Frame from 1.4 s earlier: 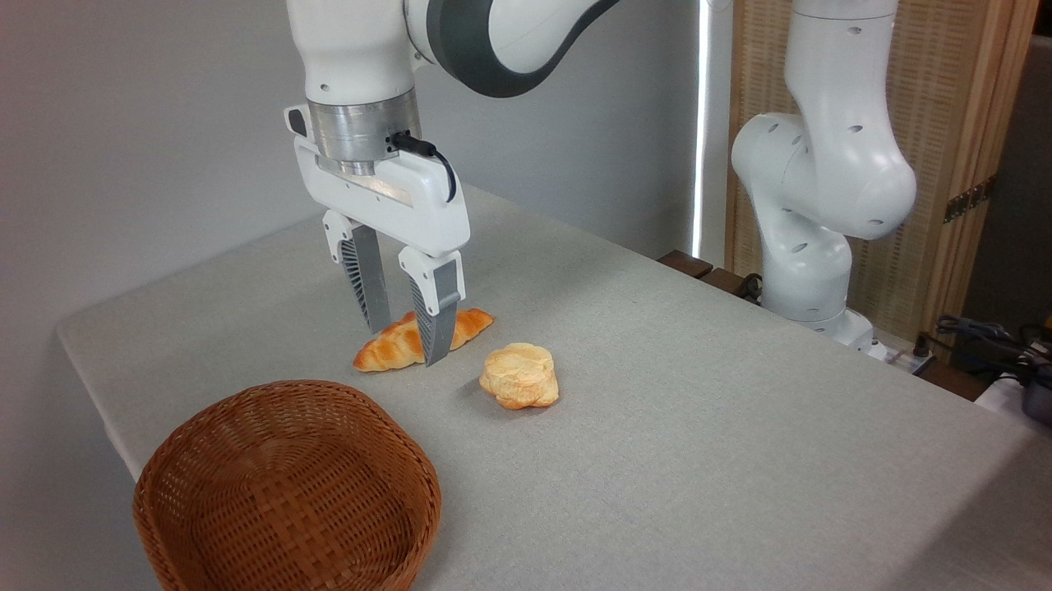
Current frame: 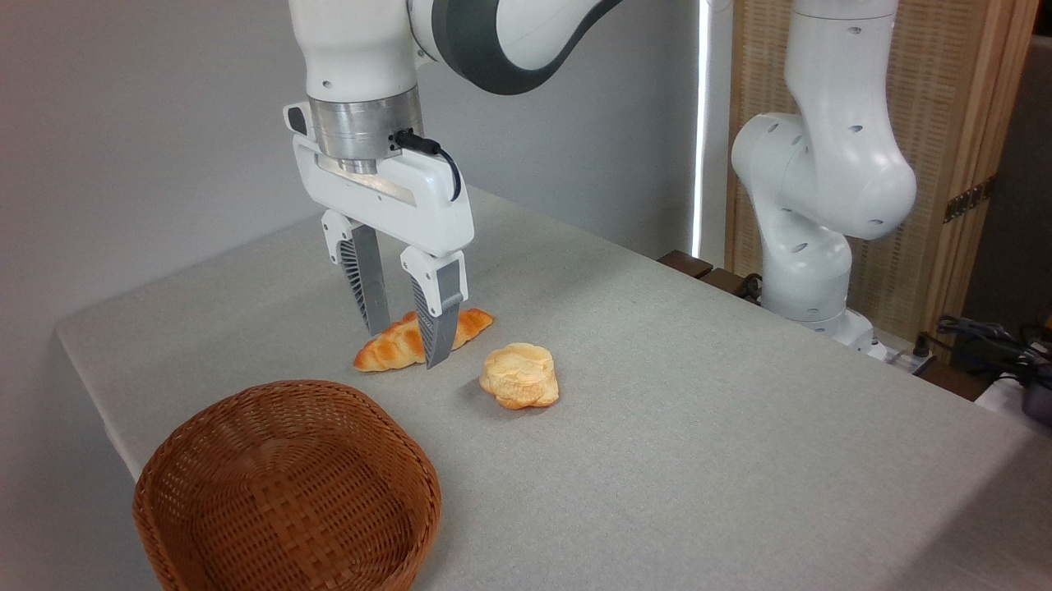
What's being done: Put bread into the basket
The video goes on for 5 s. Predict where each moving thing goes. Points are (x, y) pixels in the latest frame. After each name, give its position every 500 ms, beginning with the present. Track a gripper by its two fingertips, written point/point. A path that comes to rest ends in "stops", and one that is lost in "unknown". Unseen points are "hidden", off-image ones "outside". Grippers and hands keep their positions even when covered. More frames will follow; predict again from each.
robot gripper: (380, 330)/(437, 363) (380, 330)/(437, 363) (380, 330)/(437, 363) (380, 330)/(437, 363) (380, 330)/(437, 363) (380, 330)/(437, 363) (380, 330)/(437, 363) (380, 330)/(437, 363) (380, 331)/(437, 364) (393, 339)/(447, 371) (450, 353)/(498, 386)

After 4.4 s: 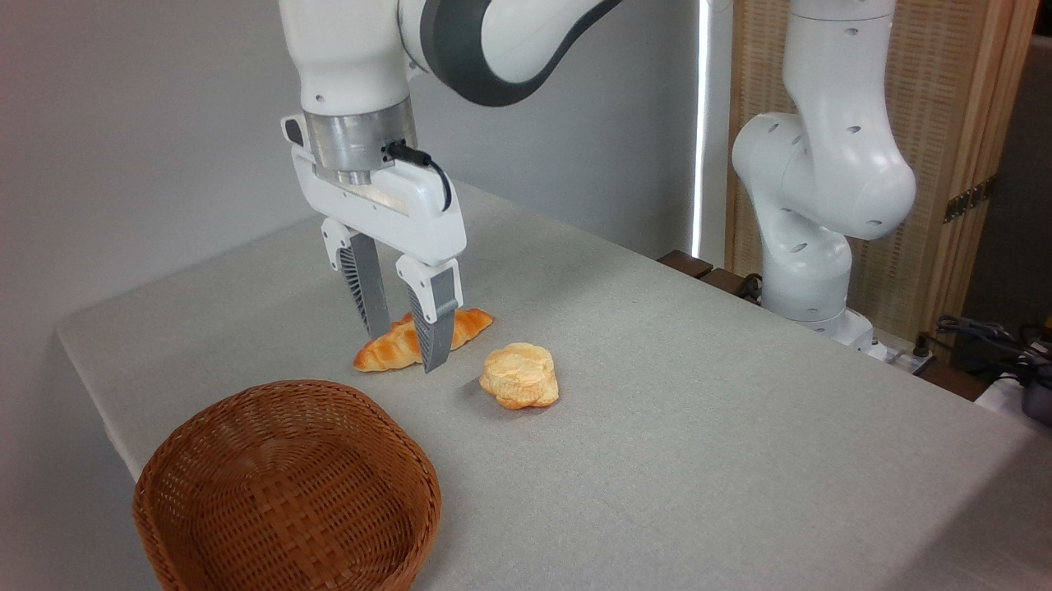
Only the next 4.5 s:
round pale bread roll: (519, 376) (519, 376) (519, 376) (519, 376) (519, 377) (483, 372) (416, 380) (379, 419) (343, 458) (321, 481)
robot gripper: (380, 337)/(436, 368) (445, 351)/(493, 384) (470, 360)/(515, 394) (489, 368)/(532, 402) (489, 368)/(524, 399) (455, 362)/(481, 387) (386, 357)/(416, 386) (345, 377)/(383, 412) (304, 396)/(350, 438) (279, 407)/(330, 453)

